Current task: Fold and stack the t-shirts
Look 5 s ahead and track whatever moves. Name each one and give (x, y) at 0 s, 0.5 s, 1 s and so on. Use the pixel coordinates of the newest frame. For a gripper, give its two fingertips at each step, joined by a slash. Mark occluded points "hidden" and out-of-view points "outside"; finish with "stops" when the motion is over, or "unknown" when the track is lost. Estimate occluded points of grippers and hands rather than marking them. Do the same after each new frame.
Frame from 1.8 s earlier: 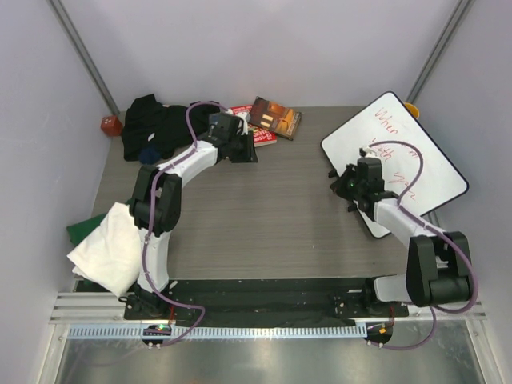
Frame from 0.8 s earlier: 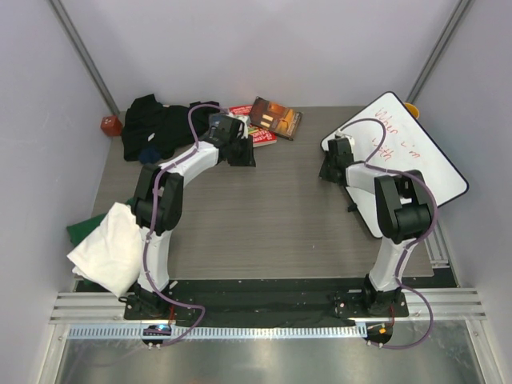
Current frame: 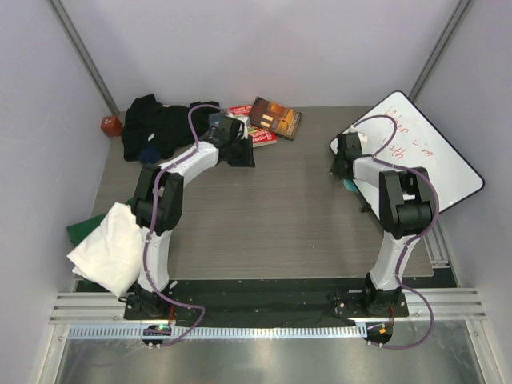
robot's left gripper: (248, 165)/(255, 165) (248, 165)/(255, 165) (247, 164)/(254, 165) (247, 165)/(254, 165) (242, 167)/(250, 167) (220, 167)/(229, 166) (181, 166)/(196, 160) (151, 129)/(164, 118) (163, 136)/(174, 127) (165, 140)/(174, 131) (174, 138)/(174, 138)
robot's right gripper: (338, 173)/(338, 173) (341, 169)/(341, 169) (342, 163)/(342, 163) (340, 155)/(340, 155) (332, 158)/(337, 160) (285, 175)/(290, 176) (278, 225)/(284, 225) (277, 231)/(282, 232) (278, 234)/(283, 234) stops

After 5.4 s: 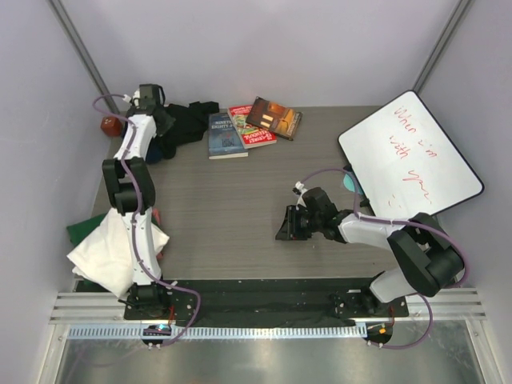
black floral t-shirt: (164, 125) (164, 120) (164, 128) (165, 132) (164, 130) (164, 125) (172, 120) (188, 145) (219, 203) (227, 217) (228, 217)
robot's left gripper: (170, 128)/(171, 128) (158, 100)/(158, 100) (164, 113)/(166, 112) (171, 130)/(177, 125) (175, 127)/(175, 127) (168, 105)/(169, 105) (163, 78)/(163, 78) (184, 98)/(184, 98) (234, 213)/(235, 213) (254, 235)/(265, 235) (224, 200)/(245, 199)
robot's right gripper: (277, 238)/(282, 238) (275, 239)/(280, 240) (276, 239)/(281, 240) (272, 238)/(277, 238) (270, 236)/(275, 237) (270, 236)/(275, 237) (272, 237)/(278, 237) (274, 232)/(280, 232) (276, 224)/(284, 224) (289, 202)/(305, 202) (284, 209)/(299, 209)

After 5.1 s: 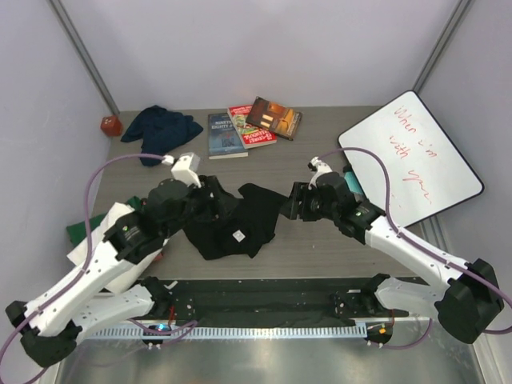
black floral t-shirt: (228, 218) (228, 218) (228, 218) (228, 218) (228, 218) (228, 218) (228, 217) (234, 216) (256, 214) (256, 219) (256, 219)
robot's left gripper: (218, 200)/(238, 199) (214, 225)/(231, 224) (218, 225)/(234, 224) (219, 225)/(236, 224) (220, 224)/(236, 223) (220, 224)/(237, 224) stops
robot's right gripper: (280, 211)/(294, 211) (269, 230)/(281, 232) (259, 241)/(271, 242) (262, 239)/(275, 240) (263, 239)/(276, 239) (271, 236)/(273, 237) (276, 232)/(276, 232) (281, 208)/(281, 208) (288, 178)/(288, 178) (276, 213)/(278, 213) (308, 204)/(320, 204)

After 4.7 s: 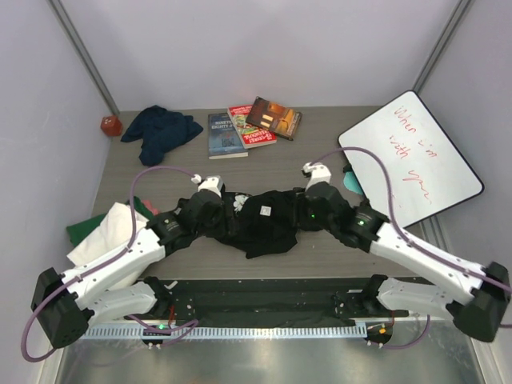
black floral t-shirt: (256, 219) (256, 219) (256, 219) (256, 219) (256, 219) (256, 219) (256, 218) (263, 213) (275, 199) (280, 193) (286, 196)
robot's left gripper: (222, 225)/(239, 224) (224, 226)/(240, 226) (223, 226)/(239, 226) (223, 226)/(239, 226) (223, 226)/(239, 226) (223, 226)/(239, 226) (223, 226)/(239, 226) (223, 226)/(239, 226) (227, 224)/(244, 225) (254, 237)/(254, 237) (274, 262)/(274, 262)
robot's right gripper: (289, 212)/(300, 210) (310, 218)/(326, 218) (327, 221)/(344, 224) (318, 225)/(334, 228) (316, 219)/(331, 223) (315, 212)/(316, 212) (322, 216)/(322, 216) (330, 161)/(330, 161) (333, 105)/(333, 105) (326, 85)/(326, 85) (313, 72)/(313, 72)

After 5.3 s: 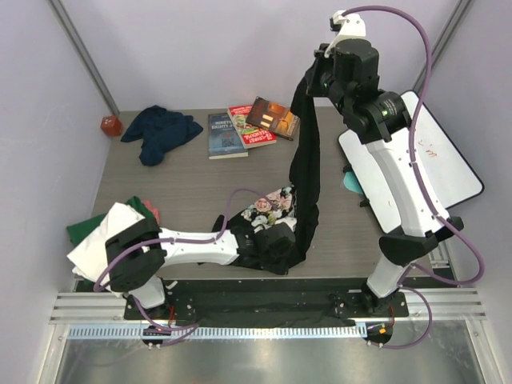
black floral t-shirt: (288, 200) (280, 211) (280, 216) (278, 211) (251, 188) (257, 180) (273, 202) (271, 224) (272, 229) (270, 234) (270, 234)
robot's left gripper: (287, 270)/(287, 270) (235, 201)/(255, 201) (243, 209)/(258, 210) (251, 208)/(251, 208) (211, 162)/(211, 162) (186, 154)/(186, 154) (207, 199)/(207, 199) (220, 234)/(228, 233) (225, 189)/(239, 187) (236, 204)/(249, 202) (240, 198)/(253, 196)
robot's right gripper: (309, 73)/(309, 73) (352, 107)/(352, 107) (368, 143)/(368, 143) (378, 151)/(378, 151) (376, 153)/(376, 153) (393, 131)/(393, 131) (386, 123)/(386, 123) (385, 136)/(385, 136) (389, 148)/(389, 148) (381, 163)/(381, 163) (376, 165)/(376, 165)

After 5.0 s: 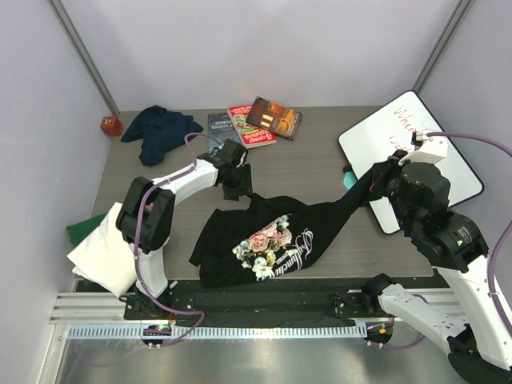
black floral t-shirt: (270, 234) (270, 234) (270, 234) (270, 234) (270, 234) (270, 234) (270, 234) (270, 234) (270, 234) (265, 228) (255, 214)
robot's left gripper: (240, 199)/(253, 196) (235, 197)/(249, 195) (239, 213)/(241, 213) (238, 205)/(238, 205) (233, 183)/(239, 183) (219, 209)/(234, 207) (219, 219)/(233, 217) (223, 217)/(235, 215) (230, 216)/(230, 216) (215, 178)/(215, 178) (167, 155)/(167, 155)
robot's right gripper: (376, 165)/(376, 165) (374, 166)/(374, 166) (373, 167)/(373, 167) (372, 167)/(372, 167) (370, 169)/(370, 169) (368, 168)/(368, 168) (368, 171)/(368, 171) (368, 171)/(368, 171) (367, 171)/(367, 171) (366, 172)/(366, 172) (390, 152)/(390, 152)

